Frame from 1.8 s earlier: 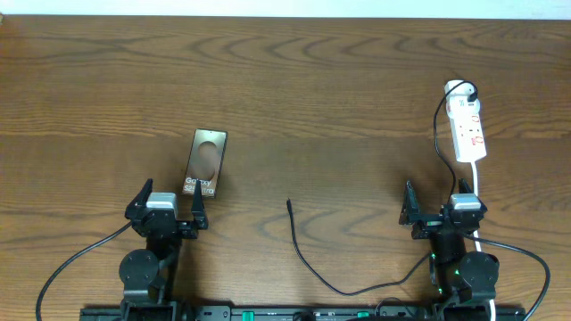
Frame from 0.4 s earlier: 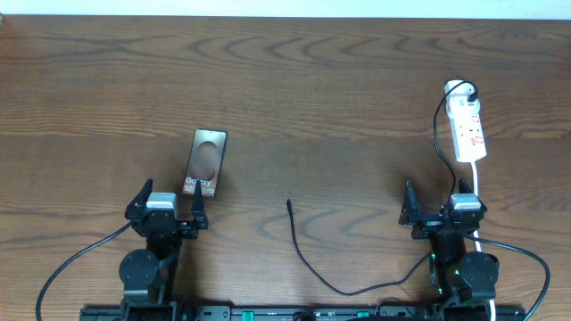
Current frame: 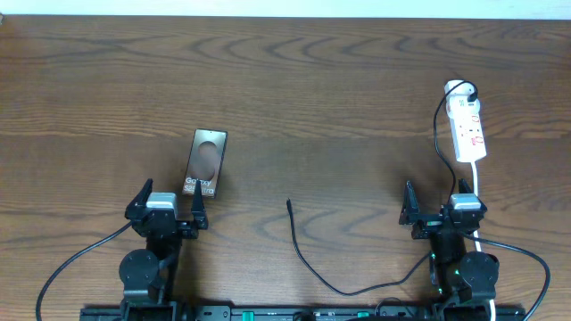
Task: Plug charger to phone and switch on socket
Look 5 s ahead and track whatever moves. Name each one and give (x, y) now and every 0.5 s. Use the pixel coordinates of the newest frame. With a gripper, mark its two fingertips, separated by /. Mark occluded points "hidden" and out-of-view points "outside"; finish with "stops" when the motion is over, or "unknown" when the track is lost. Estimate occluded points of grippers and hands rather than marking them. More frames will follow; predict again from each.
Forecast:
robot's left gripper: (154, 181)/(199, 184) (154, 181)/(199, 184) (154, 181)/(199, 184) (154, 181)/(199, 184) (154, 181)/(199, 184) (152, 179)/(197, 182) (142, 135)/(190, 137) (160, 129)/(202, 129) (166, 144)/(209, 143) (169, 146)/(211, 145) (184, 159)/(223, 159)

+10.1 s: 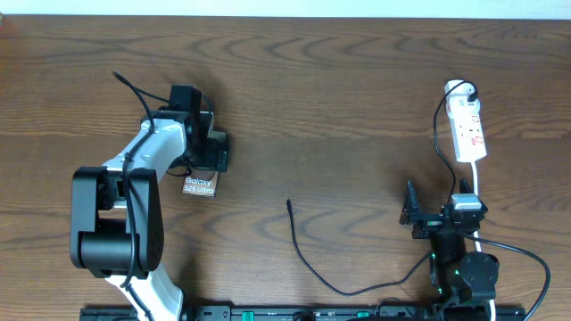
Galaxy smartphone: (205, 162) (205, 162) (203, 162) (202, 161) (202, 161) (202, 161) (202, 163) (204, 155) (239, 139) (263, 116) (271, 100)
robot's left gripper: (184, 161)/(222, 164) (184, 160)/(222, 164) (186, 159)/(220, 163) (187, 159)/(219, 163) (188, 159)/(218, 163) (188, 159)/(218, 163) (188, 160)/(218, 163) (187, 150)/(218, 154) (230, 142)/(255, 136) (265, 125)/(272, 98) (272, 113)/(270, 75)

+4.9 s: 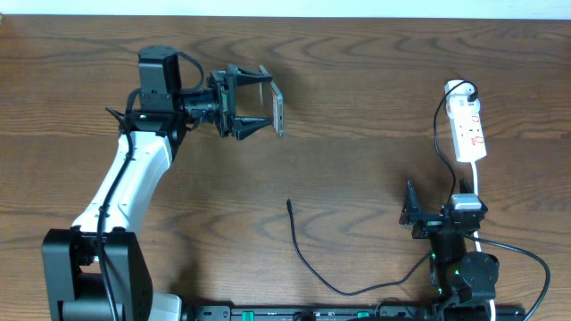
Galaxy smartphone: (271, 101) (271, 97) (271, 97) (271, 97) (271, 97) (271, 97) (271, 97) (269, 98) (259, 110) (246, 118) (243, 116)
robot's left gripper: (271, 115)/(271, 78) (273, 113)/(270, 74) (273, 113)/(270, 74) (273, 113)/(270, 74) (273, 113)/(270, 74) (273, 113)/(270, 74) (273, 113)/(270, 74) (269, 107)/(270, 73) (250, 124)/(261, 96) (237, 130)/(250, 104) (237, 126)/(249, 101)
robot's right gripper: (409, 183)/(458, 181) (409, 183)/(458, 181) (409, 183)/(458, 181) (409, 183)/(458, 181) (409, 183)/(458, 181) (409, 183)/(458, 181) (409, 183)/(458, 181) (409, 183)/(458, 181) (409, 183)/(458, 181) (409, 183)/(458, 181) (390, 185)/(430, 175)

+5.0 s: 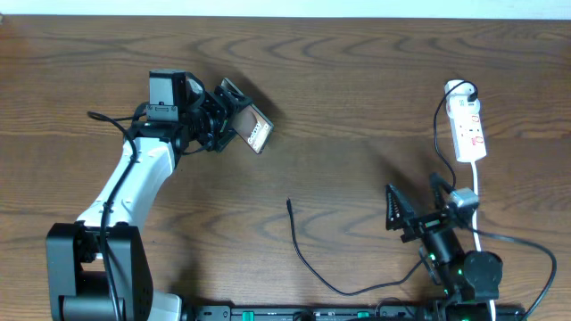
Galaxy smartphone: (243, 116) (243, 115) (243, 114) (266, 121) (281, 128) (283, 128) (284, 129) (285, 130) (289, 128) (303, 120) (311, 113)
robot's left gripper: (237, 126)/(249, 101) (238, 127)/(248, 98) (240, 127)/(249, 97) (261, 134)/(272, 105) (274, 140)/(285, 111) (275, 141)/(286, 111) (277, 142)/(287, 112) (277, 142)/(287, 112) (276, 144)/(287, 109) (280, 146)/(293, 110) (261, 127)/(271, 92)
robot's right gripper: (390, 185)/(430, 175) (355, 138)/(380, 123) (314, 123)/(327, 123) (277, 142)/(297, 135) (280, 144)/(298, 135) (275, 143)/(295, 135) (281, 139)/(291, 135) (285, 139)/(289, 138) (289, 137)/(289, 137) (309, 127)/(309, 127) (319, 110)/(319, 110)

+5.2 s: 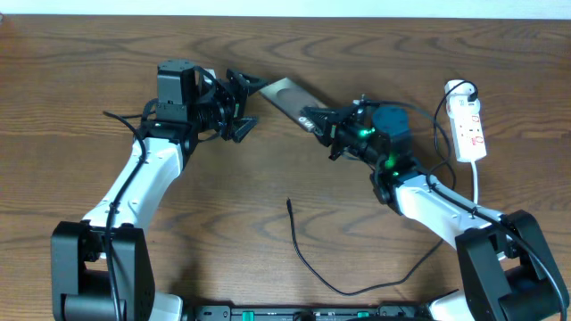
Galaxy smartphone: (295, 106) (276, 110) (271, 110) (269, 110) (268, 111) (242, 102) (182, 114) stops
robot's left gripper: (257, 115)/(266, 81) (257, 108)/(263, 73) (255, 96)/(258, 83) (256, 93)/(257, 86) (256, 92)/(256, 90) (226, 85)/(227, 83) (176, 84)/(176, 84) (180, 87)/(180, 87) stops
robot's right gripper: (303, 112)/(303, 112) (281, 116)/(281, 116) (276, 116)/(276, 116) (272, 118)/(272, 118) (274, 112)/(272, 121) (287, 91)/(279, 127) (283, 109)/(299, 130) (280, 217)/(318, 213) (281, 224)/(314, 222) (286, 217)/(315, 215) (282, 215)/(306, 212)

